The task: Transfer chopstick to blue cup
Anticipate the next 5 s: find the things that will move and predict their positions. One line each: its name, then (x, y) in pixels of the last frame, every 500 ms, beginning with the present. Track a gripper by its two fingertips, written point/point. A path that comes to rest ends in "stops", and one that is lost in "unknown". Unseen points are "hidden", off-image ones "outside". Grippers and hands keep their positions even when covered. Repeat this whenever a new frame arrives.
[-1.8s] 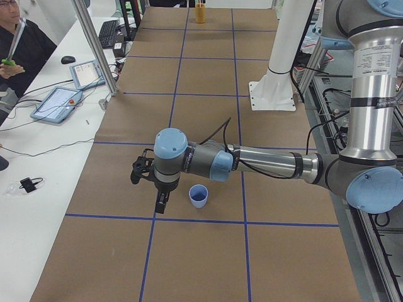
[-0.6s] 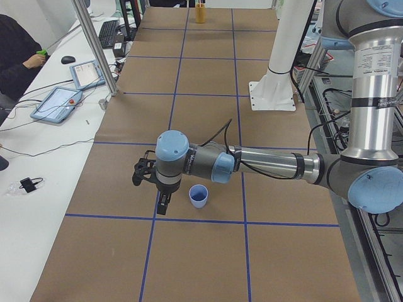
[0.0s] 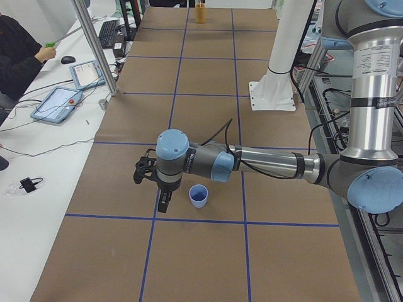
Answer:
blue cup: (198, 196) (198, 196) (198, 196) (198, 196) (198, 196) (198, 196) (198, 193) (185, 155) (173, 117) (169, 91) (173, 83)
robot's left gripper: (164, 209)/(171, 187) (170, 204)/(177, 183) (189, 215)/(193, 193) (194, 213)/(196, 192) (194, 216)/(196, 196) (195, 212)/(198, 193) (197, 205)/(198, 198) (193, 179)/(193, 178) (168, 124)/(168, 123) (172, 90)/(172, 89) (176, 86)/(176, 85)

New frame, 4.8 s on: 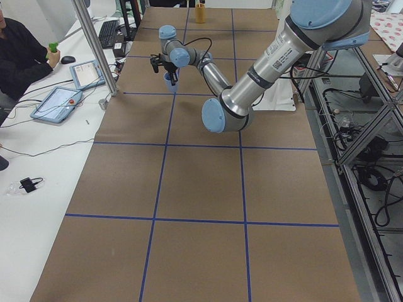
blue cup: (171, 82) (176, 84) (180, 86) stops
robot's left gripper: (174, 86)/(174, 85) (181, 86)/(180, 86) (183, 88)/(182, 88) (184, 90)/(184, 89) (186, 89)/(182, 80) (178, 86)/(176, 74) (177, 85)/(174, 74) (176, 85)/(173, 74) (172, 85)/(170, 74) stops
robot's right gripper: (204, 3)/outside (204, 4)/outside (204, 5)/(204, 0) (204, 5)/(204, 1) (203, 5)/(203, 1) (205, 1)/outside outside outside stops

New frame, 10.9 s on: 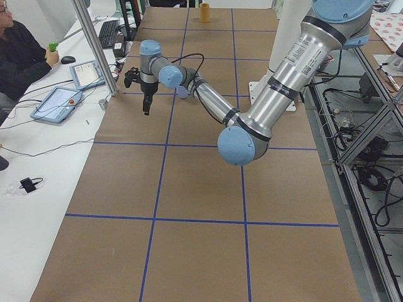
pink chopstick: hidden hidden (182, 23) (182, 37) (180, 50) (178, 60) (175, 68) (176, 72) (177, 77) stops
robot's left gripper: (147, 115)/(150, 103) (134, 160)/(142, 145) (137, 199)/(149, 182) (143, 212)/(154, 194) (143, 216)/(154, 197) (143, 219)/(154, 200) stops
robot's right gripper: outside outside (171, 2)/(172, 2) (174, 25)/(174, 24) (170, 36)/(170, 35) (166, 46)/(166, 46) (164, 53)/(164, 52) (167, 58)/(167, 57) (170, 63)/(171, 63) (170, 67)/(172, 65) (171, 60)/(175, 54)

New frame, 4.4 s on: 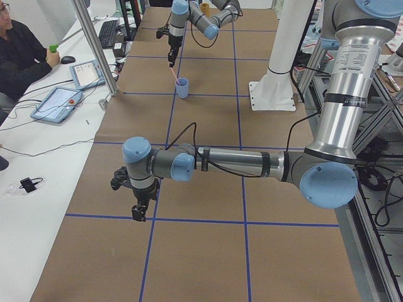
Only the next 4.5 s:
robot's left gripper: (143, 220)/(154, 201) (144, 220)/(154, 201) (144, 220)/(154, 201) (144, 222)/(155, 203) (149, 226)/(160, 207) (152, 229)/(163, 210) (156, 221)/(165, 200) (161, 217)/(169, 195) (165, 220)/(172, 198) (165, 220)/(172, 198)
robot's right gripper: (170, 66)/(171, 65) (169, 64)/(174, 58) (177, 41)/(179, 33) (185, 15)/(185, 8) (194, 2)/outside (199, 5)/(199, 0) stops

